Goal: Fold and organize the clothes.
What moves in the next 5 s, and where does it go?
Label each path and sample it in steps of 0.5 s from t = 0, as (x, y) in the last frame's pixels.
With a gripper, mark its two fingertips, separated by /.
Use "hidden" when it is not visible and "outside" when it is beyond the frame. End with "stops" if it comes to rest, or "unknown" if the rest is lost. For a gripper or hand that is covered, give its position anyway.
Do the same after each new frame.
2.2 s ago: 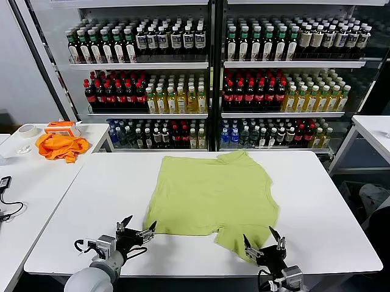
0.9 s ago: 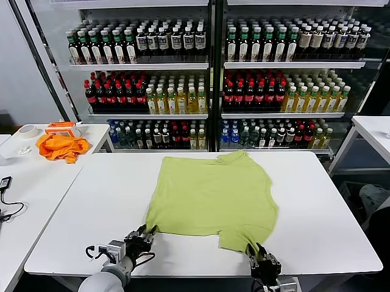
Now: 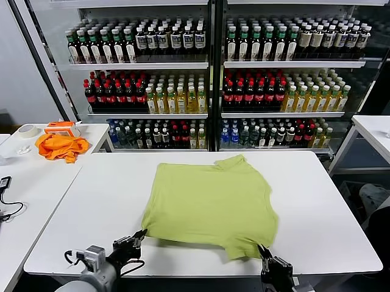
light green T-shirt: (213, 206) (211, 214) (211, 209) (211, 203) (211, 198) (211, 198) (211, 198) (212, 198) (213, 200) (208, 210) (205, 219)
robot's left gripper: (145, 230)/(147, 230) (144, 234)/(145, 235) (148, 215)/(149, 215) (153, 201)/(154, 201) (156, 197)/(157, 197) (148, 192)/(156, 193) (142, 198)/(162, 202) (148, 208)/(160, 211) (152, 212)/(153, 213) (145, 224)/(146, 225) (141, 232)/(142, 233)
robot's right gripper: (261, 253)/(259, 254) (259, 248)/(257, 249) (259, 227)/(258, 228) (260, 218)/(258, 218) (259, 217)/(257, 217) (271, 213)/(255, 217) (277, 224)/(254, 229) (270, 228)/(260, 230) (265, 232)/(264, 233) (264, 240)/(263, 240) (263, 252)/(261, 253)

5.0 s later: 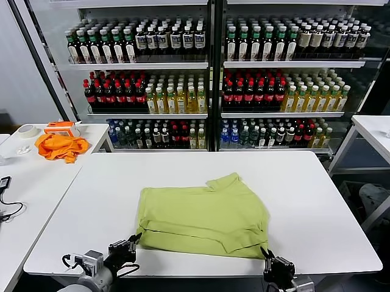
light green T-shirt: (205, 219) (205, 220) (205, 222) (205, 223) (205, 223) (205, 223) (205, 223) (205, 223) (204, 224) (202, 225) (201, 231)
robot's left gripper: (141, 232)/(142, 233) (136, 233)/(140, 234) (128, 216)/(146, 221) (130, 194)/(151, 199) (137, 187)/(156, 191) (135, 188)/(154, 191) (137, 186)/(155, 189) (143, 190)/(152, 191) (146, 186)/(147, 186) (143, 192)/(144, 192) (143, 204)/(144, 205)
robot's right gripper: (263, 252)/(261, 253) (269, 251)/(259, 254) (275, 220)/(251, 226) (262, 182)/(239, 185) (251, 177)/(230, 179) (247, 178)/(227, 179) (244, 179)/(227, 180) (236, 181)/(231, 181) (234, 178)/(233, 178) (245, 187)/(243, 187) (249, 206)/(248, 206)

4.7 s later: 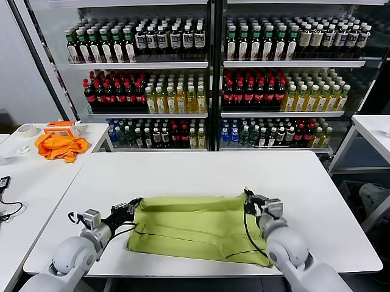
light green T-shirt: (201, 228) (202, 233) (202, 234) (202, 234) (202, 234) (201, 234) (195, 234) (190, 234) (180, 233) (170, 232) (160, 231)
robot's left gripper: (142, 197)/(143, 197) (143, 207)/(144, 207) (144, 210)/(145, 211) (142, 211)/(145, 212) (133, 209)/(149, 211) (134, 217)/(155, 217) (143, 221)/(150, 222) (129, 215)/(131, 215) (76, 197)/(78, 198) (114, 199)/(116, 200) (163, 209)/(164, 209)
robot's right gripper: (247, 196)/(246, 196) (250, 210)/(249, 210) (252, 214)/(250, 214) (252, 224)/(248, 225) (264, 220)/(245, 225) (272, 219)/(247, 226) (275, 218)/(248, 225) (271, 215)/(245, 222) (269, 208)/(243, 216) (271, 207)/(244, 214) (272, 207)/(246, 214)

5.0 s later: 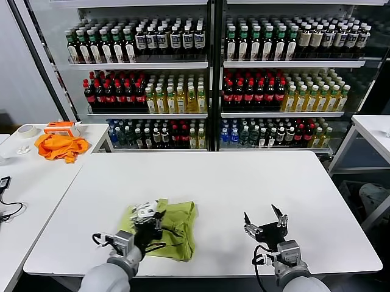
light green T-shirt: (160, 231) (161, 231) (162, 231) (163, 231) (163, 231) (158, 230) (136, 226) (89, 214) (106, 216) (147, 216) (162, 214)
robot's left gripper: (163, 209)/(164, 209) (183, 210)/(184, 210) (183, 195)/(195, 197) (128, 202)/(151, 204) (121, 216)/(144, 218) (130, 223)/(142, 223) (128, 217)/(130, 217) (61, 188)/(63, 188) (132, 208)/(134, 208) (177, 202)/(178, 202) (182, 183)/(192, 182)
robot's right gripper: (272, 207)/(246, 214) (273, 207)/(247, 214) (273, 203)/(247, 210) (272, 199)/(246, 206) (271, 200)/(246, 207) (273, 200)/(247, 207) (275, 199)/(249, 206) (272, 197)/(245, 204) (274, 198)/(248, 205) (276, 197)/(250, 204) (273, 197)/(247, 204)

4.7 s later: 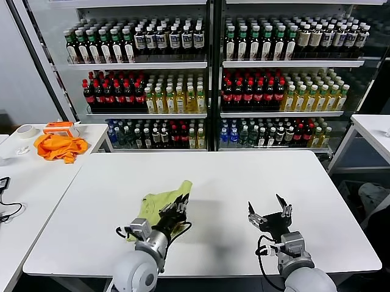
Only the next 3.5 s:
light green T-shirt: (160, 213) (164, 215) (168, 217) (172, 218) (187, 215) (201, 212) (214, 213) (214, 213)
robot's left gripper: (185, 194)/(187, 194) (163, 177)/(178, 176) (118, 182)/(143, 183) (109, 186)/(134, 187) (106, 188)/(131, 189) (111, 189)/(135, 190) (113, 184)/(138, 187) (120, 179)/(144, 183)
robot's right gripper: (276, 197)/(250, 203) (262, 201)/(237, 207) (221, 216)/(198, 220) (205, 225)/(193, 225) (205, 211)/(203, 211) (232, 203)/(231, 203) (253, 203)/(246, 205) (281, 182)/(259, 187)

